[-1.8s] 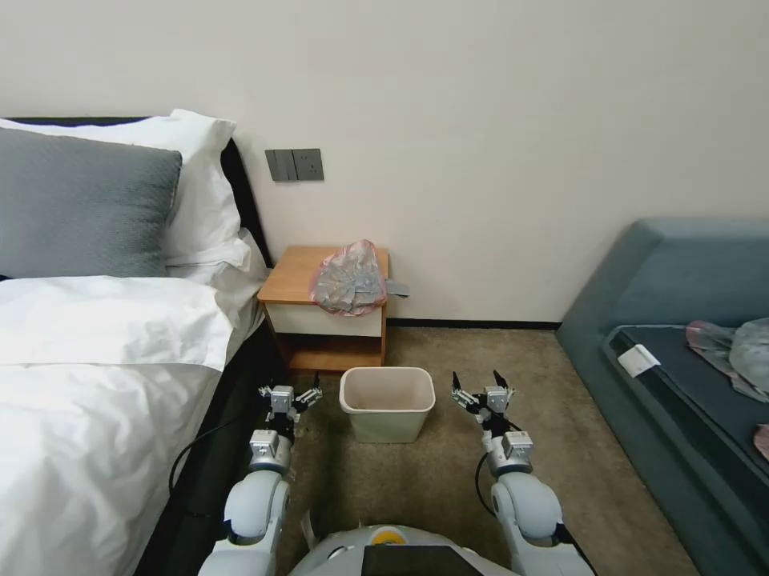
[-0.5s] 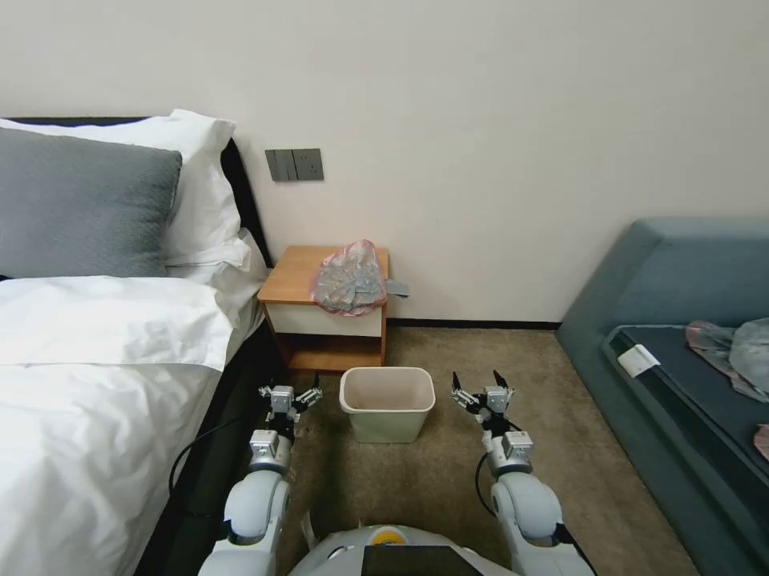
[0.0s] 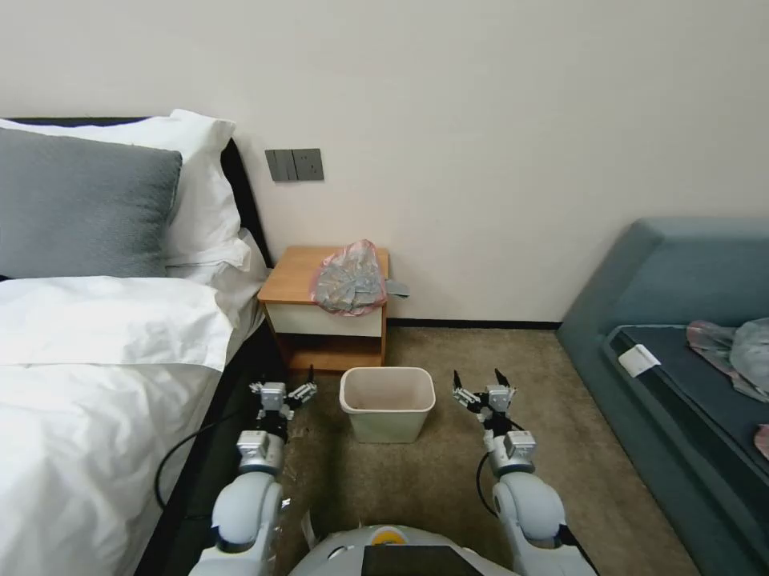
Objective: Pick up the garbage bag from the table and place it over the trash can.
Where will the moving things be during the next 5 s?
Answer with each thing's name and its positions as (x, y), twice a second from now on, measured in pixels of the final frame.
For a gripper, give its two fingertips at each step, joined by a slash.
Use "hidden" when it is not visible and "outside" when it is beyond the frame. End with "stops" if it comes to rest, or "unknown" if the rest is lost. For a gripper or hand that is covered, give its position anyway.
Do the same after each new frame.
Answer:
gray garbage bag with pink rim: (352, 281) (352, 281) (352, 281) (352, 281) (352, 281) (352, 281) (352, 281) (352, 281) (351, 281) (352, 282) (342, 301)
robot's left gripper: (267, 362)/(310, 363) (226, 336)/(281, 333) (228, 340)/(284, 339) (229, 339)/(283, 339) (224, 338)/(279, 337) (214, 343)/(272, 341) (211, 348)/(269, 345) (208, 352)/(267, 347) (207, 358)/(266, 353) (208, 359)/(267, 355) (210, 352)/(271, 351)
robot's right gripper: (497, 368)/(457, 369) (526, 347)/(477, 346) (540, 343)/(490, 337) (494, 341)/(465, 326) (457, 320)/(446, 297) (424, 315)/(421, 289) (417, 308)/(417, 282) (405, 306)/(404, 280) (400, 299)/(399, 281) (400, 291)/(399, 286) (396, 299)/(396, 299)

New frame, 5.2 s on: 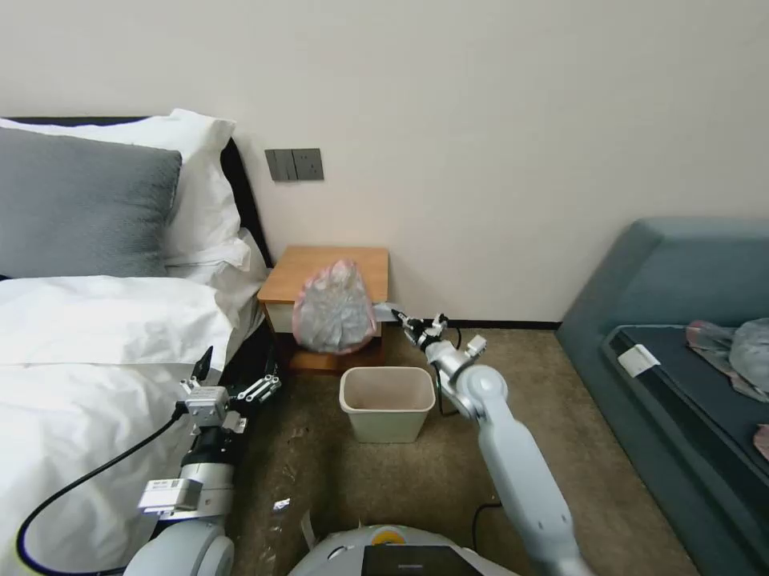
gray garbage bag with pink rim: (338, 311) (349, 366) (357, 383) stops
robot's left gripper: (213, 348)/(273, 347) (223, 342)/(282, 344) (224, 337)/(284, 340) (225, 334)/(285, 337) (266, 359)/(315, 365) (302, 389)/(341, 394) (322, 383)/(354, 386) (332, 380)/(359, 381) (331, 382)/(354, 382) stops
robot's right gripper: (393, 311)/(393, 311) (390, 355)/(390, 355) (407, 376)/(404, 373) (432, 383)/(419, 370) (443, 375)/(425, 355) (451, 369)/(433, 349) (455, 365)/(437, 345) (460, 370)/(442, 350) (460, 377)/(441, 358) (454, 381)/(435, 362) (454, 384)/(434, 366)

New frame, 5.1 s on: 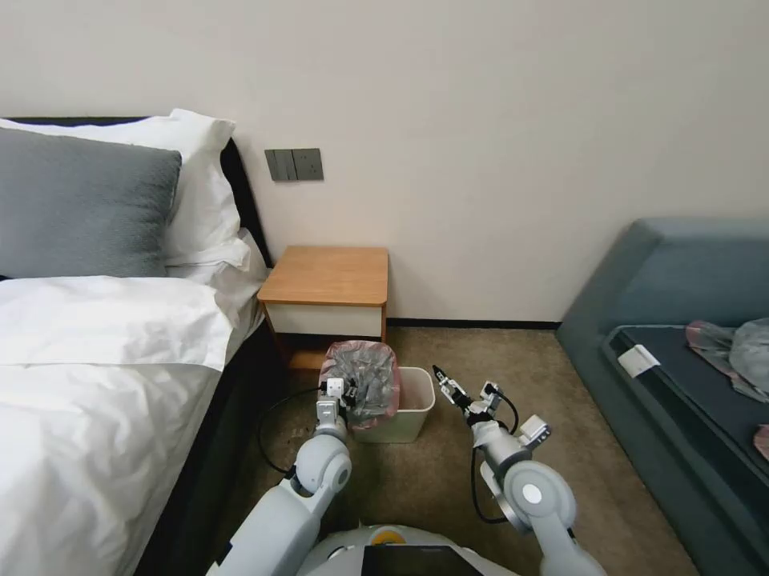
gray garbage bag with pink rim: (359, 384) (361, 386) (361, 388) (358, 385) (353, 377) (347, 366) (347, 363) (348, 362) (348, 363) (345, 370) (349, 369)
beige trash can: (387, 403) (387, 403) (386, 403) (383, 398) (379, 388) (375, 376) stops
robot's left gripper: (334, 380)/(354, 379) (337, 381)/(355, 380) (336, 386)/(353, 385) (341, 385)/(345, 384) (336, 367)/(339, 367) (325, 357)/(327, 357) (323, 354)/(327, 354) (323, 351)/(327, 351) (323, 350)/(327, 350) (322, 354)/(325, 354) (322, 359)/(325, 359)
robot's right gripper: (454, 385)/(435, 366) (455, 386)/(436, 367) (453, 386)/(434, 368) (450, 375)/(430, 358) (409, 357)/(381, 349) (393, 370)/(362, 367) (392, 358)/(360, 357) (390, 355)/(358, 353) (379, 351)/(361, 350) (369, 351)/(369, 351) (372, 335)/(372, 335)

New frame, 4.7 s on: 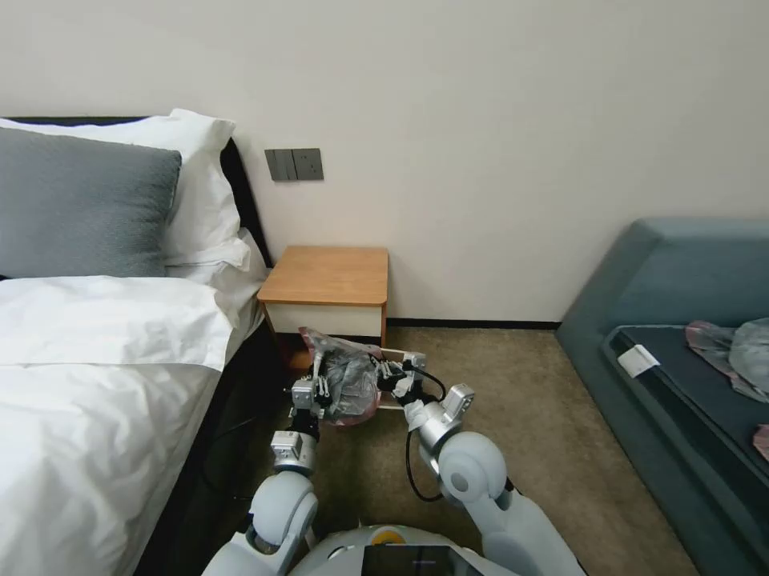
gray garbage bag with pink rim: (344, 373) (352, 367) (360, 360) (367, 355) (368, 355) (369, 356) (367, 358) (368, 356) (370, 357) (369, 356) (364, 353)
beige trash can: (375, 377) (375, 374) (376, 372) (375, 368) (370, 362) (367, 359) (364, 358) (365, 358) (367, 360) (366, 359) (361, 356)
robot's right gripper: (368, 349)/(368, 349) (381, 323)/(381, 323) (399, 315)/(399, 315) (412, 319)/(412, 319) (418, 321)/(418, 321) (422, 327)/(422, 327) (427, 334)/(422, 331) (442, 328)/(426, 317) (442, 351)/(422, 338) (440, 362)/(420, 350) (442, 360)/(420, 350)

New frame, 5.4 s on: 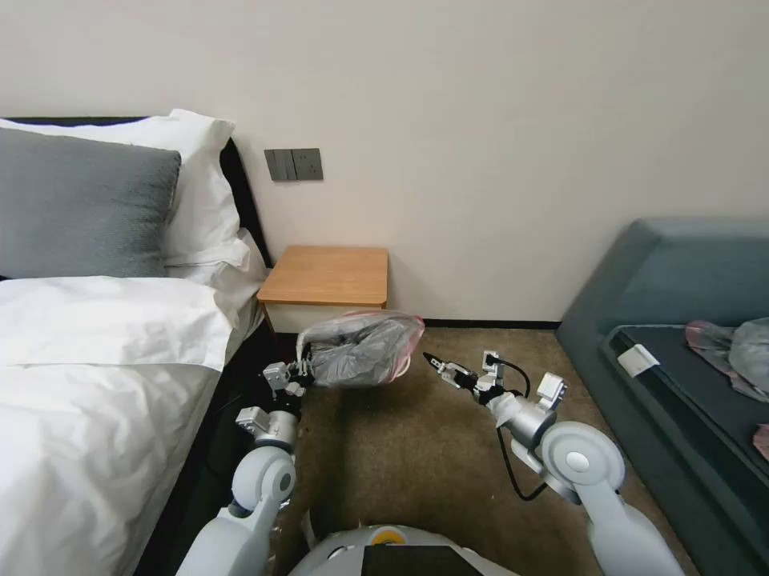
robot's right gripper: (450, 362)/(426, 353) (429, 358)/(409, 344) (413, 359)/(400, 337) (410, 368)/(393, 346) (413, 368)/(393, 347) (410, 367)/(391, 347) (408, 365)/(388, 345) (401, 360)/(389, 347) (395, 355)/(393, 354) (395, 366)/(395, 366) (409, 363)/(409, 363)

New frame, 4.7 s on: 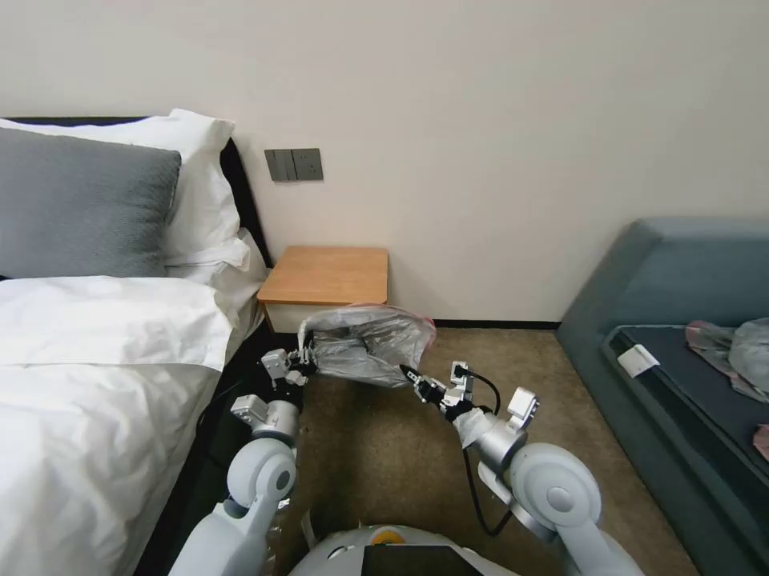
robot's right gripper: (402, 366)/(402, 366) (412, 366)/(406, 364) (432, 362)/(412, 357) (454, 325)/(435, 314) (442, 326)/(430, 315) (435, 325)/(426, 314) (433, 317)/(425, 307) (432, 313)/(429, 310) (434, 309)/(434, 309) (432, 312)/(432, 312) (426, 314)/(426, 314)

